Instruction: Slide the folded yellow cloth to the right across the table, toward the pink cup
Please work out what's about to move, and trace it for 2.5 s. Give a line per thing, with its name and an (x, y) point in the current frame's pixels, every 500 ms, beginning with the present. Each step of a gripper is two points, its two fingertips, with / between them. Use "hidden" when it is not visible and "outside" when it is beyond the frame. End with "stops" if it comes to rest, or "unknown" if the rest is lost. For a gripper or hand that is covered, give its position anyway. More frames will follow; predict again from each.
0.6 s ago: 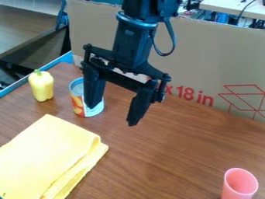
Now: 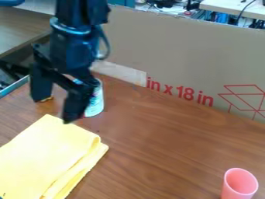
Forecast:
folded yellow cloth: (43, 162) (43, 162) (43, 162) (48, 165) (86, 175) (123, 185)
black robot gripper: (36, 101)/(67, 123) (6, 115)/(29, 136) (7, 145)/(25, 167) (18, 158)/(36, 178) (58, 176)/(80, 189) (95, 193)/(121, 197)

